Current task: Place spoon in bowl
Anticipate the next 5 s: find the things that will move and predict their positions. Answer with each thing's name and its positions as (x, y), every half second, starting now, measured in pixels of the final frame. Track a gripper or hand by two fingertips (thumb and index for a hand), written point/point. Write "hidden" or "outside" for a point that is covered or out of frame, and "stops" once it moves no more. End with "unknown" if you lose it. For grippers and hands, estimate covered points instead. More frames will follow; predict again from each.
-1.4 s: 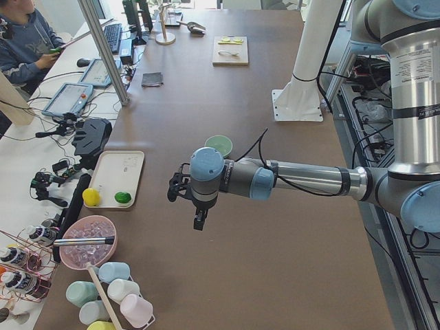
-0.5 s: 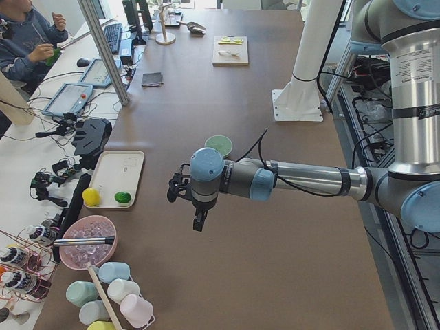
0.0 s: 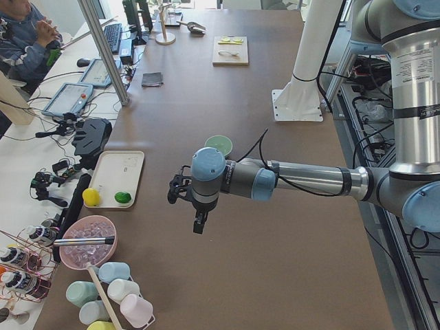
light green bowl: (219, 146) (219, 146) (219, 146) (219, 146) (219, 146) (219, 146) (218, 147) (218, 149) (218, 146) (218, 141) (218, 135)
hand on the left: (49, 25)/(56, 27) (48, 27)/(53, 29) (46, 28)/(50, 31) (44, 30)/(48, 34) (42, 33)/(48, 37) (46, 38)/(51, 41) stops
hand on the right: (46, 22)/(51, 23) (47, 24)/(50, 24) (47, 26)/(49, 25) (46, 28)/(47, 26) (42, 29)/(41, 27) (33, 28)/(29, 27) (29, 28)/(24, 28) stops
robot's left gripper: (199, 229)/(206, 205) (200, 229)/(206, 206) (200, 230)/(207, 206) (200, 229)/(206, 205) (197, 226)/(204, 203) (193, 219)/(202, 197) (199, 193)/(206, 175) (207, 172)/(212, 157) (213, 164)/(218, 151) (217, 162)/(220, 154) (216, 147)/(216, 147)
robot's right gripper: (222, 5)/outside (222, 5)/(221, 0) (222, 5)/(221, 1) (222, 6)/(221, 2) (222, 8)/(220, 4) (222, 11)/(219, 8) (222, 15)/(219, 11) (222, 24)/(220, 21) (225, 31)/(222, 28) (225, 32)/(223, 29) (225, 35)/(223, 32)

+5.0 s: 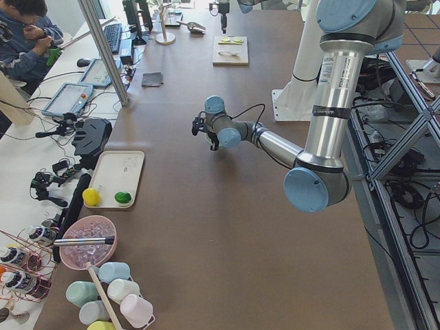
light green bowl: (217, 136) (222, 121) (226, 106) (230, 94) (231, 97) (231, 97) (231, 97) hidden hidden hidden (231, 97)
white spoon: (229, 53) (229, 53) (229, 53) (229, 53) (229, 53) hidden hidden hidden hidden hidden (226, 96)
hand on the left: (49, 37)/(53, 40) (50, 36)/(54, 38) (50, 35)/(54, 36) (51, 34)/(55, 35) (51, 34)/(55, 34) (49, 33)/(54, 34) (46, 31)/(53, 33) (43, 27)/(50, 30) (40, 21)/(47, 26) (34, 19)/(41, 23) (27, 19)/(34, 20)
hand on the right: (28, 27)/(24, 28) (28, 28)/(24, 29) (29, 29)/(25, 30) (29, 30)/(25, 31) (30, 29)/(26, 30) (34, 29)/(28, 31) (38, 30)/(31, 32) (39, 27)/(35, 28) (39, 21)/(39, 21) (36, 22)/(37, 21) (34, 24)/(31, 23)
robot's left gripper: (217, 150)/(217, 150) (221, 119)/(221, 118) (229, 106)/(229, 105) (230, 104)/(230, 103) (232, 104)/(232, 101) (232, 104)/(232, 93) (226, 116)/(228, 102) (212, 136)/(217, 122) (206, 141)/(213, 127) (202, 144)/(209, 131) (192, 175)/(202, 159)
robot's right gripper: (225, 34)/(223, 31) (227, 44)/(227, 40) (229, 52)/(230, 47) (226, 56)/(227, 52) (225, 56)/(226, 55) (224, 54)/(224, 54) (218, 62)/(219, 62) (223, 83)/(223, 83) (221, 89)/(221, 88) (215, 78)/(219, 74) (214, 43)/(217, 39)

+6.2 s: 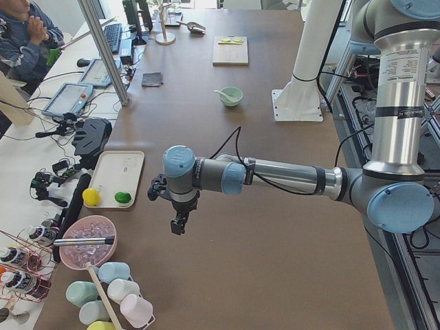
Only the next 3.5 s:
hand on the left: (33, 17)/(40, 19) (36, 21)/(44, 24) (39, 25)/(47, 27) (33, 21)/(40, 23) (28, 18)/(33, 19) (32, 26)/(37, 28) (42, 43)/(47, 45) (52, 58)/(56, 60)
hand on the right: (37, 22)/(36, 25) (36, 21)/(34, 25) (36, 20)/(33, 26) (46, 27)/(46, 32) (55, 34)/(58, 38) (53, 31)/(57, 32) (43, 21)/(46, 18) (35, 13)/(36, 5)
robot's left gripper: (182, 231)/(193, 210) (180, 232)/(189, 209) (182, 231)/(191, 208) (180, 226)/(188, 203) (181, 224)/(188, 201) (186, 227)/(192, 204) (188, 228)/(195, 205) (190, 231)/(196, 207)

